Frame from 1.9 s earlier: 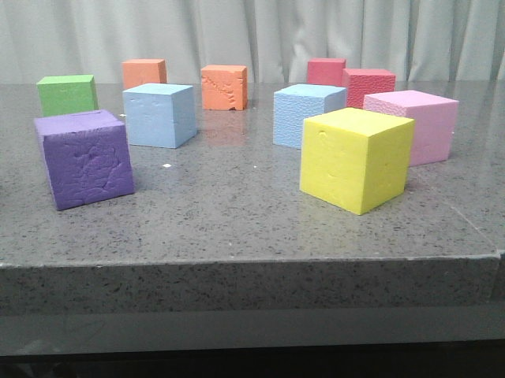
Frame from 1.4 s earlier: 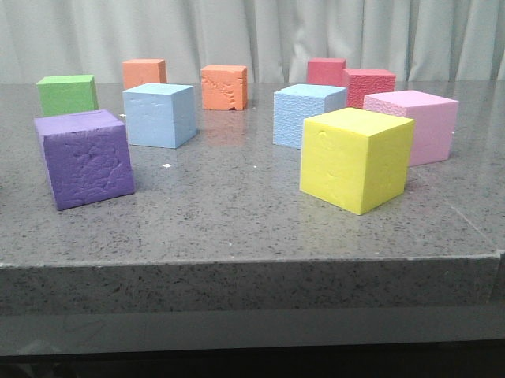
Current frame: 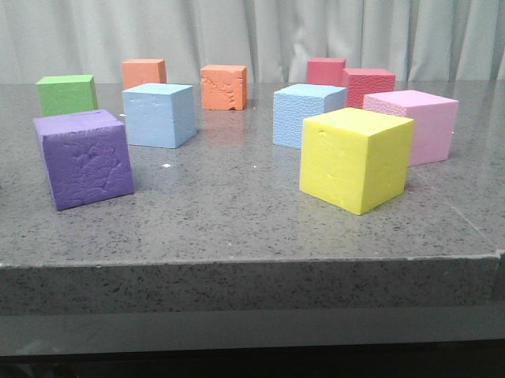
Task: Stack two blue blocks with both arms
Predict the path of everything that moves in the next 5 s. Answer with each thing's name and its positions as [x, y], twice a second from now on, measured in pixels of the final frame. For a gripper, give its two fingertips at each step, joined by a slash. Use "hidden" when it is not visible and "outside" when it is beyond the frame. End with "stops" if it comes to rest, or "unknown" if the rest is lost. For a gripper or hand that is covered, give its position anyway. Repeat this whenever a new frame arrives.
textured light blue block: [310, 117] [310, 117] [310, 117] [310, 117] [310, 117] [310, 117] [310, 117] [310, 117] [310, 117] [310, 117] [306, 101]
robot's right gripper: outside outside outside outside outside outside outside outside [300, 29]/[332, 28] [287, 81]/[317, 77] [289, 73]/[312, 71]

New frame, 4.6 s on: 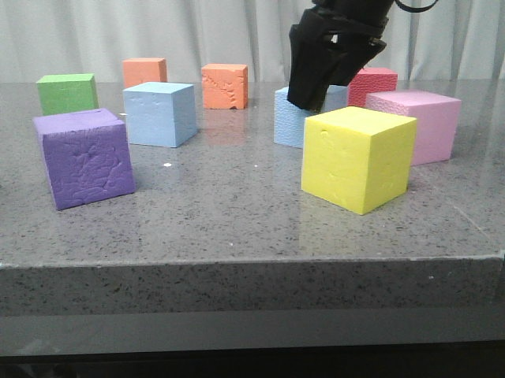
textured light blue block: [310, 117] [304, 97] [255, 42] [241, 76] [227, 111] [219, 133] stops
robot's right gripper: [287, 82]/[317, 78] [285, 62]/[309, 61] outside/[261, 3] [176, 49]/[208, 50] [188, 91]/[219, 88] [182, 63]/[225, 61] outside outside outside outside outside

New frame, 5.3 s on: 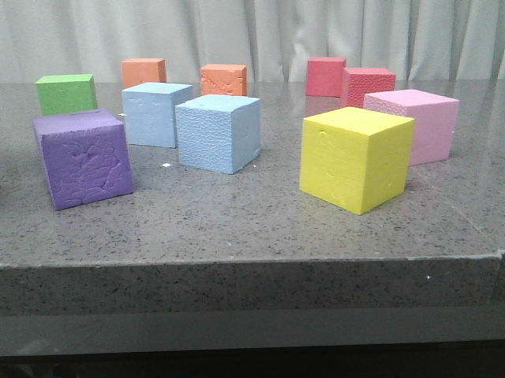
smooth light blue block: [159, 115] [159, 115] [159, 115] [159, 115] [158, 80] [170, 19] [197, 28] [209, 59] [214, 67] [216, 70] [217, 72]
robot's left gripper: outside outside [148, 54]/[197, 55] [150, 60]/[192, 62] [149, 35]/[182, 36] outside outside outside [204, 2]/outside outside outside

